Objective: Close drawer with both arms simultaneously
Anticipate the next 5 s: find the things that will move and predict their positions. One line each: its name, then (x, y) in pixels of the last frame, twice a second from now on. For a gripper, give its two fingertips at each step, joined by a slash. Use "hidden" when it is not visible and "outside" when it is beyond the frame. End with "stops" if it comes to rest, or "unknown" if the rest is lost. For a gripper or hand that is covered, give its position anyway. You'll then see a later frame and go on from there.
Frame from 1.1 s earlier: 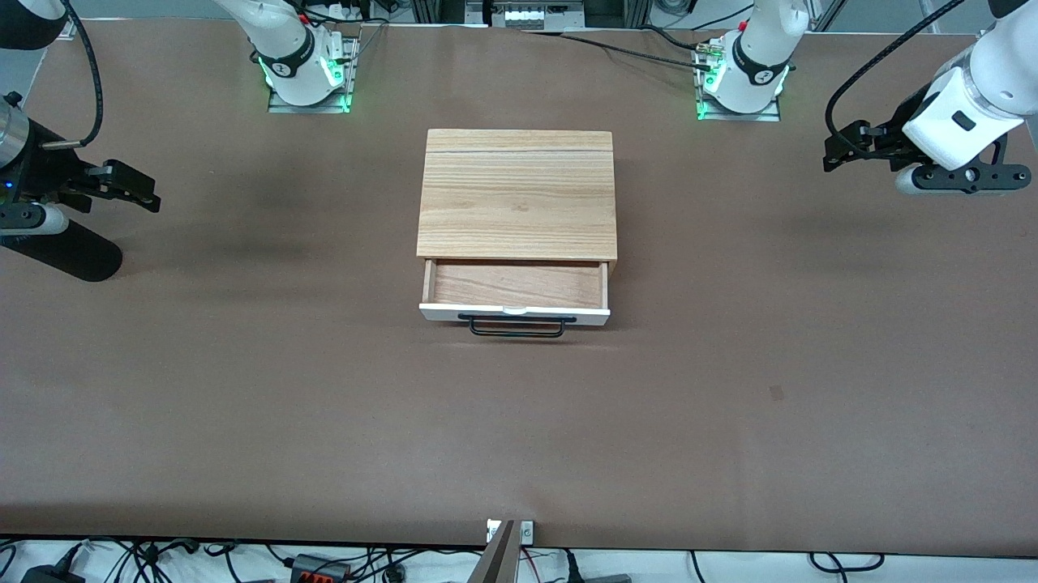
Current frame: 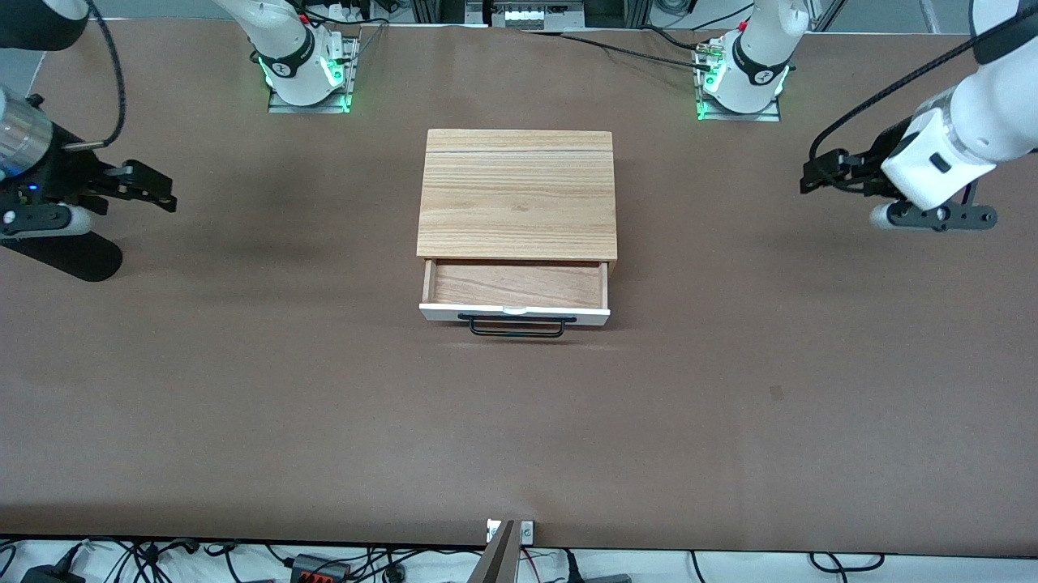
white-fronted wooden drawer: (516, 270) (516, 270) (516, 270) (516, 270) (516, 270) (516, 270) (516, 256) (517, 240) (517, 228) stops
robot's left gripper: (800, 189)/(859, 192) (719, 240)/(767, 245) (658, 278)/(704, 285) (605, 304)/(649, 314) (602, 333)/(644, 348) (594, 325)/(635, 340) (594, 314)/(635, 329) (582, 297)/(622, 314) (576, 276)/(614, 292) (577, 275)/(614, 290) (581, 282)/(619, 297)
robot's right gripper: (110, 209)/(173, 206) (170, 232)/(229, 224) (279, 308)/(324, 301) (349, 345)/(390, 341) (387, 337)/(429, 334) (402, 335)/(444, 331) (409, 328)/(450, 324) (414, 305)/(455, 300) (423, 284)/(463, 278) stops

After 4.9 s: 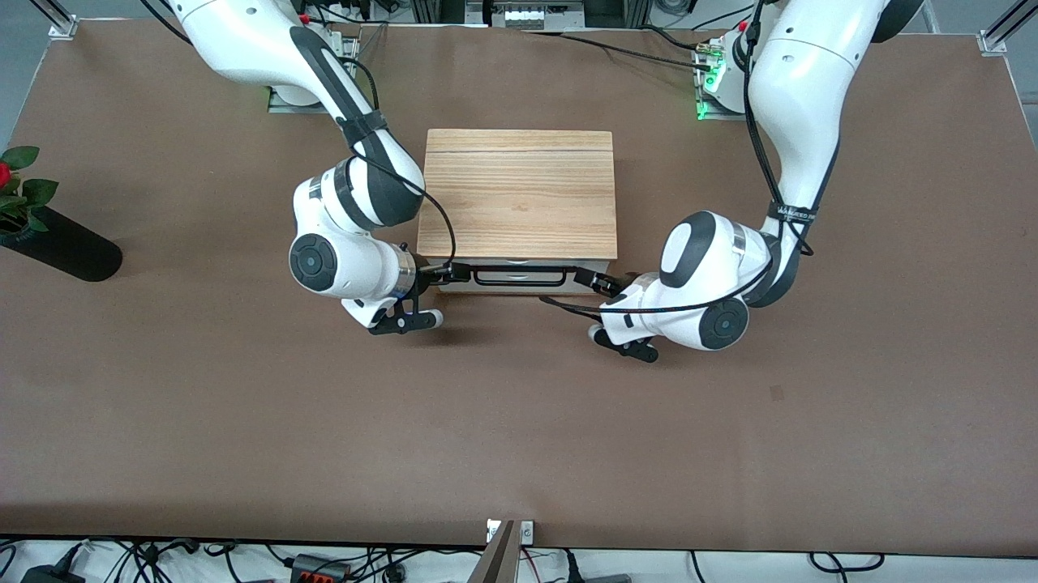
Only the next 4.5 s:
robot's left gripper: (578, 277)/(616, 292) (614, 307)/(653, 320) (660, 325)/(700, 336) (748, 292)/(800, 307) (866, 269)/(913, 277) (845, 214)/(901, 221) (800, 171)/(861, 172) (806, 174)/(866, 176) (819, 177)/(879, 180) (818, 180)/(877, 178)
robot's right gripper: (423, 283)/(464, 276) (371, 303)/(419, 293) (240, 279)/(298, 268) (146, 234)/(215, 226) (141, 236)/(206, 230) (78, 207)/(140, 209) (82, 194)/(143, 196) stops

